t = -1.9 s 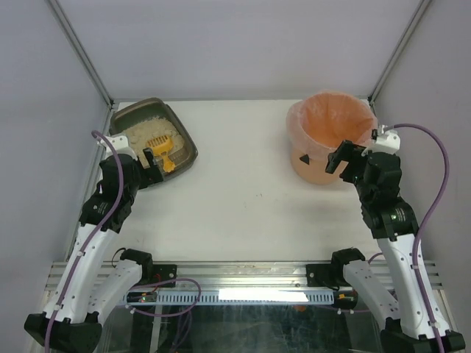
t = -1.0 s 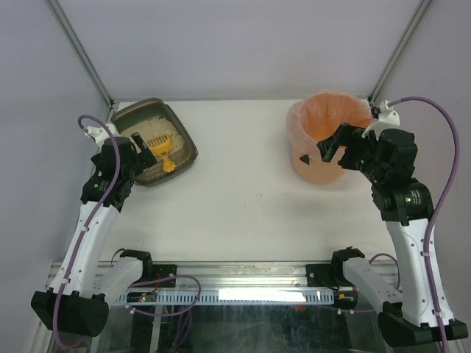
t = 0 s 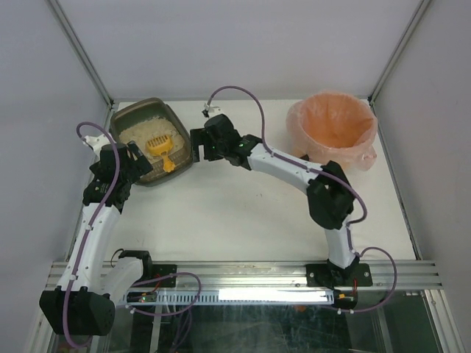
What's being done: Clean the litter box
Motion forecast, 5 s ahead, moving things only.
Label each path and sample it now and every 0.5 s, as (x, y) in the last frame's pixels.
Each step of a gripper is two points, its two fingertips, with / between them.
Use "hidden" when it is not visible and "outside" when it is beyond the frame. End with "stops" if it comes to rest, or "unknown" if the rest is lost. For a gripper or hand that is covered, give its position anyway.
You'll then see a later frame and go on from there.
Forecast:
dark litter box with beige litter: (153, 142) (153, 142) (153, 142) (156, 144) (174, 152) (196, 166) (216, 180) (231, 188) stops
yellow slotted scoop: (162, 151) (162, 151) (162, 151) (165, 153) (181, 163) (202, 179) (223, 194) (236, 202) stops
small beige litter clump: (150, 130) (150, 130) (150, 130) (154, 132) (173, 140) (196, 155) (217, 168) (233, 176) stops
robot's left gripper: (120, 178)/(144, 163) (123, 176)/(147, 162) (124, 176)/(148, 162) (124, 176)/(148, 162) (125, 176)/(149, 163) (131, 177)/(154, 163) (157, 177)/(179, 167) (157, 176)/(180, 165) (150, 165)/(174, 154) (150, 164)/(175, 154) (155, 164)/(179, 155)
robot's right gripper: (193, 154)/(214, 150) (190, 142)/(208, 147) (185, 147)/(200, 153) (186, 149)/(195, 153) (203, 161)/(211, 165) (227, 186)/(235, 189) (250, 201)/(257, 204) (265, 211)/(273, 214) (282, 199)/(300, 206) (326, 151)/(351, 160) (360, 113)/(384, 124)

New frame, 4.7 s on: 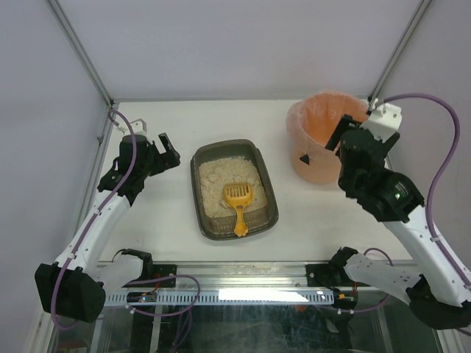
orange bin with plastic liner: (329, 137) (328, 136) (326, 136) (318, 132) (298, 123) (279, 114) (266, 107) (262, 106) stops
robot's left gripper: (154, 163)/(178, 154) (157, 164)/(181, 157) (160, 165)/(184, 158) (161, 165)/(185, 158) (165, 167)/(188, 161) (167, 167)/(190, 162) (167, 168)/(190, 162) (167, 168)/(190, 162) (157, 166)/(180, 157) (178, 175)/(200, 169) (194, 191)/(214, 187)
robot's right gripper: (342, 130)/(369, 139) (372, 117)/(394, 129) (365, 129)/(376, 137) (359, 131)/(362, 133) (334, 118)/(337, 119) (313, 103)/(315, 104) (291, 97)/(297, 100) (287, 95)/(304, 104) (314, 110)/(334, 117) (289, 156)/(308, 157) (278, 172)/(295, 172)

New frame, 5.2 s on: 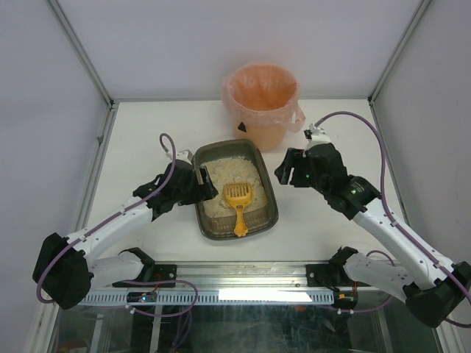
dark litter box with beige litter: (234, 190) (241, 189) stops
yellow slotted scoop: (239, 204) (246, 203) (249, 203) (250, 203) (250, 202) (250, 202) (250, 202) (248, 198) (251, 185) (254, 177) (259, 175)
robot's left gripper: (197, 197)/(217, 192) (205, 197)/(226, 194) (207, 197)/(230, 194) (196, 191)/(220, 187) (182, 191)/(206, 184) (172, 193)/(196, 182) (171, 193)/(195, 181) (171, 192)/(195, 181) (172, 184)/(198, 178) (192, 154)/(219, 165) (236, 158)/(245, 186)
robot's right gripper: (277, 171)/(293, 171) (273, 179)/(288, 178) (253, 214)/(271, 206) (242, 233)/(258, 219) (250, 236)/(261, 219) (252, 234)/(259, 219) (254, 234)/(260, 221) (255, 226)/(258, 218) (259, 208)/(263, 204) (266, 197)/(270, 195) (273, 191)/(277, 191)

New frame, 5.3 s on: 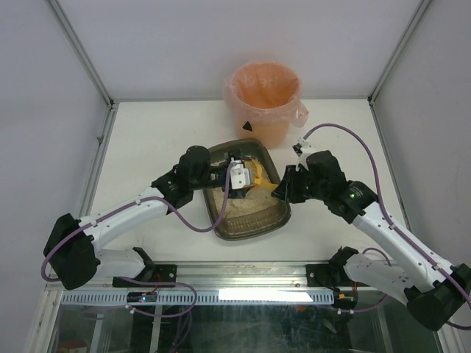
yellow slotted scoop: (261, 177) (258, 178) (257, 179) (257, 179) (258, 176) (261, 174) (262, 171) (262, 171) (263, 169) (264, 167) (265, 166)
robot's left gripper: (251, 160)/(255, 185) (263, 174)/(262, 195) (266, 178)/(265, 191) (269, 180)/(269, 185) (269, 172)/(270, 178) (270, 167)/(271, 173) (268, 162)/(271, 167) (265, 151)/(274, 176) (234, 145)/(254, 171) (198, 162)/(224, 165) (189, 169)/(211, 164)
robot's right gripper: (273, 193)/(277, 193) (273, 194)/(276, 194) (273, 194)/(276, 194) (276, 190)/(281, 190) (275, 169)/(286, 169) (273, 158)/(284, 159) (269, 158)/(275, 158) (270, 157)/(274, 157) (270, 154)/(274, 154) (270, 155)/(273, 154) (268, 150)/(272, 148)

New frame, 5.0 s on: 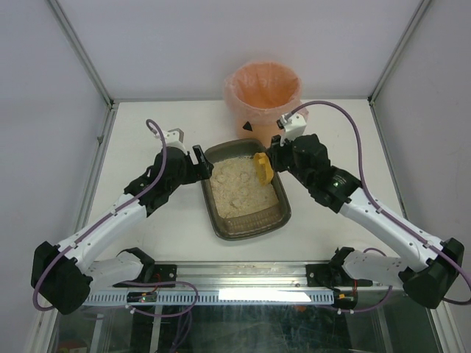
yellow slotted scoop: (265, 165) hidden hidden (254, 166) hidden (265, 173) (266, 174) (268, 176) (268, 179) (267, 179) (264, 171)
robot's left gripper: (191, 169)/(212, 165) (177, 159)/(202, 155) (150, 156)/(176, 149) (150, 157)/(177, 149) (152, 157)/(179, 150) (153, 158)/(180, 151) (156, 158)/(183, 151) (156, 158)/(183, 152) (157, 158)/(184, 152) (160, 159)/(187, 153) (166, 159)/(194, 155)
robot's right gripper: (268, 149)/(271, 148) (255, 150)/(258, 147) (245, 159)/(248, 156) (241, 165)/(244, 162) (246, 158)/(250, 156) (261, 155)/(265, 154) (270, 156)/(273, 157) (276, 163)/(279, 165) (281, 172)/(283, 174) (285, 173)/(287, 175) (286, 167)/(287, 169)

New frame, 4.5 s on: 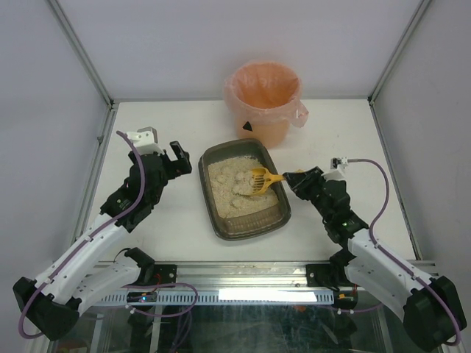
yellow slotted scoop: (266, 179) (264, 170) (265, 169) (265, 171) (264, 172) (263, 171) (262, 170) (265, 154) (268, 103) (278, 72) (285, 76)
small beige litter clump: (247, 176) (249, 170) (253, 168) (253, 169) (252, 169) (251, 167) (253, 166) (256, 151) (258, 99) (267, 69) hidden
robot's left gripper: (160, 159)/(187, 153) (166, 159)/(194, 155) (165, 154)/(193, 149) (163, 151)/(191, 146) (170, 153)/(198, 151) (171, 156)/(198, 155) (172, 157)/(199, 156) (169, 157)/(197, 155) (163, 159)/(191, 156) stops
robot's right gripper: (285, 173)/(287, 175) (286, 167)/(287, 168) (292, 164)/(293, 165) (296, 167)/(296, 168) (295, 168)/(295, 170) (294, 166)/(294, 167) (293, 165)/(293, 166) (297, 157)/(298, 159) (304, 101)/(304, 103) (309, 66)/(310, 68) (306, 67)/(309, 68)

